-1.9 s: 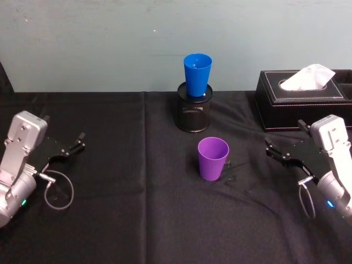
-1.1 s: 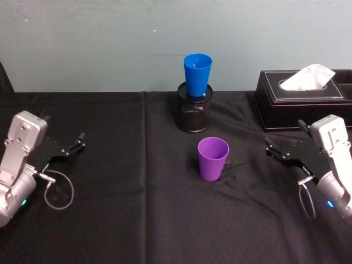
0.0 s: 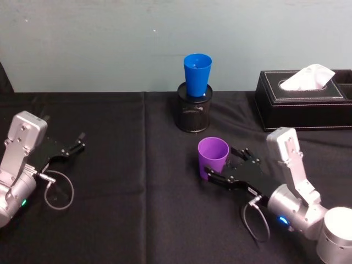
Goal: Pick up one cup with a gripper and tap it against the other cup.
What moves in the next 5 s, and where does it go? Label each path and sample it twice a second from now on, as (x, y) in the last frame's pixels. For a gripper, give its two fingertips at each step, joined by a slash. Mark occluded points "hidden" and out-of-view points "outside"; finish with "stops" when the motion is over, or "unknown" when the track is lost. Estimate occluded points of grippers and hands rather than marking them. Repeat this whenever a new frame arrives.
purple cup: (212, 158) (212, 156) (210, 146) (211, 138) (213, 130) (214, 124) stops
robot's right gripper: (206, 166)/(232, 149) (196, 157)/(220, 142) (195, 146)/(215, 133) (198, 123)/(219, 110) stops

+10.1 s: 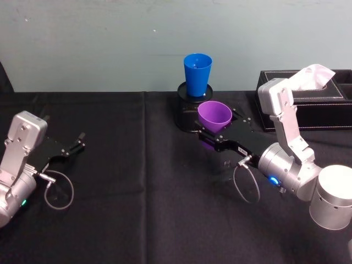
purple cup: (214, 124) (214, 124) (214, 124) (213, 122) (207, 113) (203, 99) (201, 94) (202, 91) stops
robot's right gripper: (198, 124)/(219, 110) (198, 124)/(219, 110) (198, 124)/(219, 110) (198, 124)/(219, 110) (191, 111)/(211, 99) (188, 97)/(208, 87) (186, 91)/(206, 82) (188, 87)/(207, 79) stops

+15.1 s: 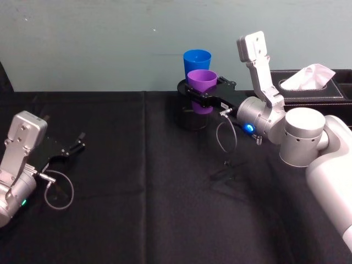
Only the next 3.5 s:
purple cup: (202, 90) (206, 100) (210, 120) (212, 127) (210, 139) (207, 153) (206, 158) (207, 158)
robot's right gripper: (188, 87)/(207, 79) (190, 97)/(211, 87) (194, 119)/(216, 107) (197, 125)/(219, 113) (193, 150)/(214, 138) (190, 156)/(211, 144) (196, 141)/(226, 127) (247, 126)/(281, 115)

